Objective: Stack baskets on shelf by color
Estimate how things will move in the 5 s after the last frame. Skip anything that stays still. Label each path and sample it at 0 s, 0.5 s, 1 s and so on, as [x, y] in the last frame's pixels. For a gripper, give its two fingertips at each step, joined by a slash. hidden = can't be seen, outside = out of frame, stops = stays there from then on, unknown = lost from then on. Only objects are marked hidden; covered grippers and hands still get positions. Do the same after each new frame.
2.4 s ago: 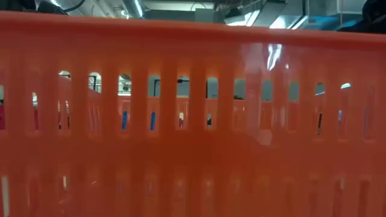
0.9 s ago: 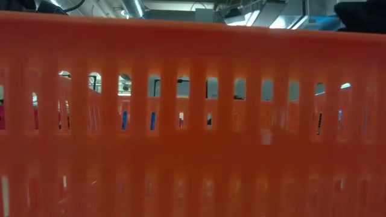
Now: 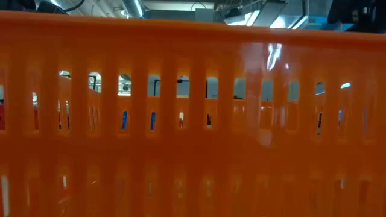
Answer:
blue plastic basket: [350, 122] [350, 122] [350, 122] [350, 122] [350, 122] [342, 108] [324, 85] [322, 110] [323, 122] stops
right gripper: outside outside [332, 69]/[350, 69] [330, 93]/[349, 93] [333, 116]/[344, 116] [332, 100]/[338, 100] [312, 78]/[317, 78] [304, 103]/[309, 103] [299, 115]/[304, 115] [293, 111]/[307, 111] [288, 65]/[304, 65]

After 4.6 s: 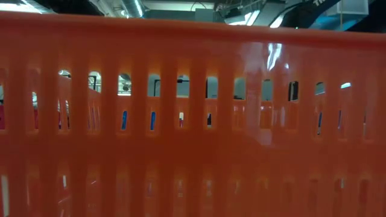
right gripper: [292, 110]/[308, 110] [286, 54]/[303, 54] outside outside outside outside outside outside outside outside [308, 48]/[312, 48]

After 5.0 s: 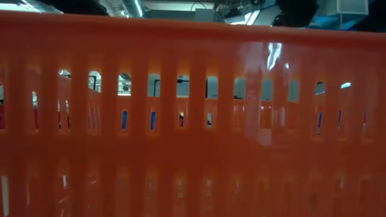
blue plastic basket: hidden [316, 72] [316, 88] [316, 89] [314, 92] [311, 94] [311, 94] [310, 94] [310, 95] stops
right gripper: [308, 48]/[312, 48] [305, 64]/[309, 64] [303, 80]/[308, 80] [303, 81]/[308, 81] [302, 83]/[306, 83] [300, 86]/[305, 86] [300, 86]/[305, 86] [300, 87]/[305, 87] [300, 87]/[306, 87] [300, 88]/[309, 88] [300, 90]/[312, 90]

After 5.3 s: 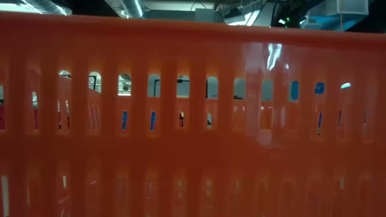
left gripper: outside outside outside outside outside outside [124, 63]/[144, 63] [124, 85]/[142, 85] [125, 106]/[141, 106] [128, 110]/[137, 110] [131, 111]/[136, 111]
right gripper: [300, 90]/[314, 90] [295, 76]/[309, 76] [288, 57]/[304, 57] outside outside outside outside outside outside outside outside

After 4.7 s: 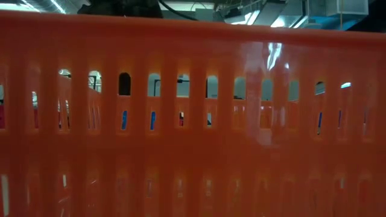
blue plastic basket: [140, 124] [140, 124] [157, 79] [185, 18] [189, 3] [189, 2] [190, 2] [192, 2] [194, 2] [205, 2] [266, 3]
left gripper: [130, 111]/[135, 111] [131, 111]/[136, 111] [146, 69]/[151, 69] outside outside outside outside outside outside outside outside

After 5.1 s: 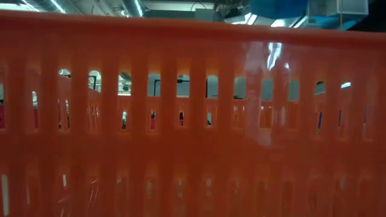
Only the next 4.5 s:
blue plastic basket: [279, 3] [320, 37] hidden hidden hidden [310, 77] [310, 91] [310, 103] [310, 112] hidden
right gripper: outside [326, 33]/[330, 33] [332, 51]/[337, 51] [326, 54]/[330, 54] [325, 61]/[330, 61] [322, 75]/[327, 75] [320, 88]/[325, 88] [319, 93]/[328, 93] [313, 83]/[329, 83] [308, 64]/[324, 64]

